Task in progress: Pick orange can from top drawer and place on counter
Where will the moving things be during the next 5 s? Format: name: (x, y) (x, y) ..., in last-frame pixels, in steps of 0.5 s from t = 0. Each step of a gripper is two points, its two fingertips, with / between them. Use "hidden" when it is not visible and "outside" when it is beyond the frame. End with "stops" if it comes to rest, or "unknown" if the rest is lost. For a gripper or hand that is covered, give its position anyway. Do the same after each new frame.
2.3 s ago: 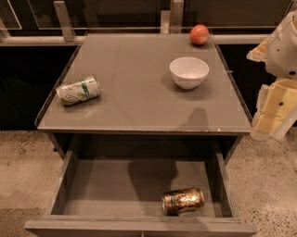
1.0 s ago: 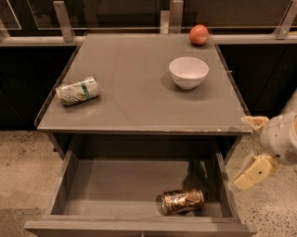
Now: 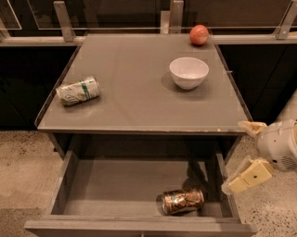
orange can: (183, 201) (183, 201) (183, 201) (183, 201) (183, 201) (183, 201) (181, 197) (180, 195) (181, 197) (181, 197) (179, 191)
robot gripper with yellow fingers: (239, 124)/(224, 190) (235, 143)/(221, 210) (227, 154)/(211, 218) (215, 156)/(198, 215) (203, 151)/(187, 204) (199, 151)/(182, 203) (200, 154)/(181, 207) (201, 159)/(182, 212) (201, 161)/(181, 213) (198, 164)/(179, 210) (192, 170)/(179, 201)

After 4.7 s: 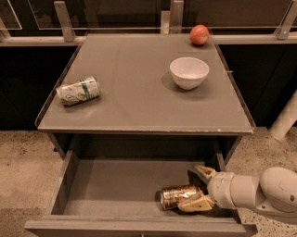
orange can: (181, 197) (179, 189) (177, 186) (177, 185) (180, 187) (185, 186) (190, 179) (196, 170) (200, 167) (209, 154) (212, 145)
robot gripper with yellow fingers: (195, 166)/(179, 207) (191, 172)/(179, 199) (189, 175)/(180, 196) (189, 175)/(180, 195) (193, 177)/(183, 198) (198, 175)/(188, 196) (202, 166)/(193, 189) (209, 157)/(199, 181) (213, 152)/(204, 178) (224, 137)/(214, 168) (228, 127)/(217, 160)

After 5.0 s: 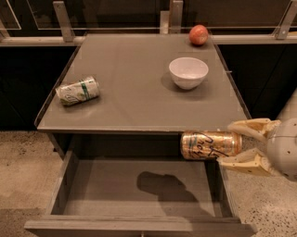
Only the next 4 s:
orange can: (212, 145) (204, 133) (197, 121) (191, 110) (186, 103) (182, 99) (180, 98) (180, 99) (179, 102)
robot gripper with yellow fingers: (228, 127)/(217, 160) (220, 115)/(210, 147) (213, 104)/(203, 134) (206, 93)/(197, 121) (200, 86)/(192, 113) (195, 83)/(187, 108) (193, 82)/(185, 106) stops

